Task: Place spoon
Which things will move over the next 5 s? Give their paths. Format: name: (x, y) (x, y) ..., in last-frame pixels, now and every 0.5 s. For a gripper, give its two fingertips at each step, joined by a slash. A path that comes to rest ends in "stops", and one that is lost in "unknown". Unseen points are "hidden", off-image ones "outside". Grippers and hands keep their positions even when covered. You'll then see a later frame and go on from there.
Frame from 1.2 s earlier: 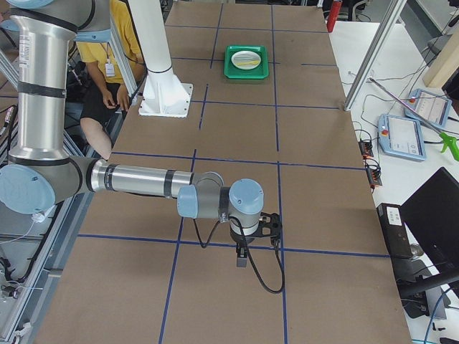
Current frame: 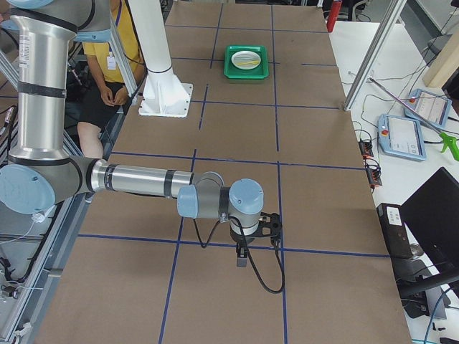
right gripper: outside outside (254, 52)/(254, 49) (252, 57)/(252, 54) (248, 64)/(248, 61) (247, 65)/(247, 63) (247, 66)/(247, 63) (247, 64)/(247, 63) (249, 62)/(249, 60) (252, 57)/(252, 54) (255, 51)/(255, 49)

